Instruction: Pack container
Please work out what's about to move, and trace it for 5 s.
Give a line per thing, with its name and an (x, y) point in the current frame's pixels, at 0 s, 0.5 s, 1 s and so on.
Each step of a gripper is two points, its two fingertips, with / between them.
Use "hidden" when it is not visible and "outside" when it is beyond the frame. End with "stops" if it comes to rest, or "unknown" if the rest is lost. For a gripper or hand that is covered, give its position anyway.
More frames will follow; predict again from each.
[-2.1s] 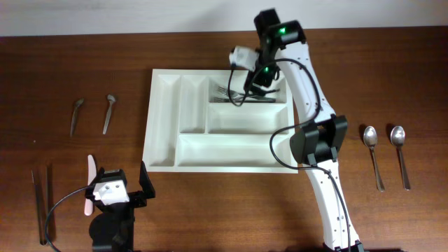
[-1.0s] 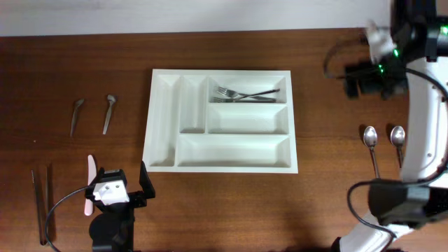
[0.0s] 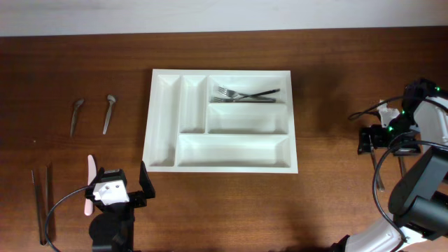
large metal spoon: (374, 157) (374, 157) (374, 157) (374, 157) (374, 157) (374, 157) (373, 157) (372, 157) (371, 155) (367, 134) (334, 97)
right gripper: (361, 153)/(405, 153) (363, 160)/(404, 161) (364, 166)/(403, 168) (364, 165)/(400, 165) (363, 163)/(398, 163) (366, 161)/(392, 160) (369, 158)/(382, 158) (370, 156)/(376, 155) (369, 155)/(375, 154) (365, 134)/(370, 133) (332, 102)/(338, 98)

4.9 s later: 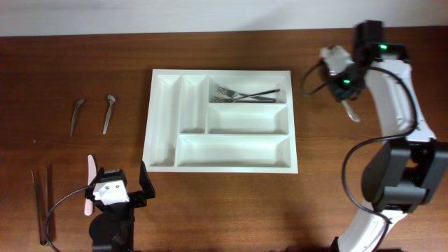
large metal spoon: (342, 95) (305, 102) (268, 109) (253, 113) (253, 114) (256, 115) (253, 117) (250, 119) stops
right gripper: (339, 100)/(345, 97) (304, 107)/(309, 103) (269, 115)/(272, 109) (256, 118)/(258, 112) (257, 119)/(258, 113) (259, 120)/(259, 112) (258, 117)/(261, 104) (258, 112)/(264, 95) (300, 100)/(323, 83) (371, 112)/(413, 107) (417, 132)/(447, 133)

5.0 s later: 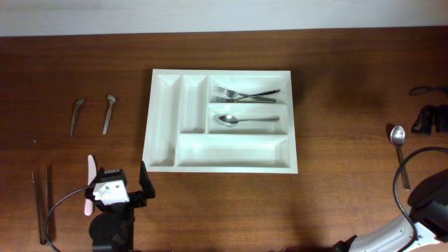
right gripper: (417, 132)/(447, 133) (400, 140)/(438, 141) (395, 149)/(434, 150) (393, 152)/(431, 153) (391, 152)/(429, 152) (387, 149)/(426, 150) (384, 152)/(422, 153) (384, 155)/(419, 156) (385, 155)/(418, 156) (389, 156)/(413, 156) (394, 156)/(408, 156)

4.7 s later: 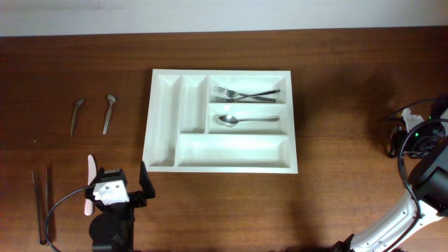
large metal spoon: (400, 157) (400, 157) (400, 157) (397, 146) (394, 136) (340, 133) (285, 130) (253, 128) stops
right gripper: (391, 156)/(410, 156) (396, 156)/(407, 156) (398, 155)/(405, 155) (395, 142)/(401, 142) (391, 130)/(398, 129) (342, 122)/(346, 116) (293, 114)/(295, 104) (278, 102)/(284, 91) (314, 84)/(331, 80) (351, 67)/(379, 69) (395, 70)/(428, 77)

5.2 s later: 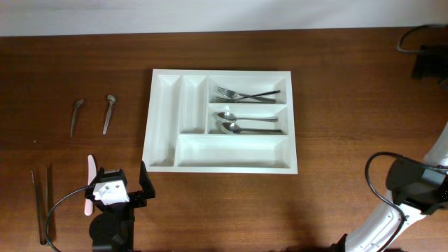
left gripper: (102, 168)/(143, 162) (102, 168)/(143, 162) (101, 168)/(141, 162) (59, 145)/(104, 139) (34, 105)/(74, 102) (55, 105)/(91, 103) (76, 104)/(108, 103) (91, 100)/(122, 100) (89, 104)/(120, 103) (95, 110)/(124, 109) (95, 110)/(124, 109)
right gripper: (415, 77)/(447, 86) (402, 85)/(441, 99) stops

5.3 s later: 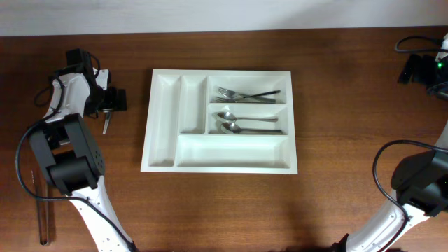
small metal spoon: (109, 114) (109, 114) (109, 114) (110, 113) (117, 110) (126, 104) (143, 102) (154, 98) (163, 101) (170, 112) (172, 115)
left gripper: (94, 111)/(123, 109) (99, 111)/(118, 110) (105, 111)/(114, 110) (108, 110)/(113, 110) (114, 106)/(119, 106) (124, 98)/(129, 98) (141, 94)/(146, 94) (152, 91)/(157, 92) (160, 94)/(165, 95) (161, 100)/(169, 101) (154, 88)/(165, 88)

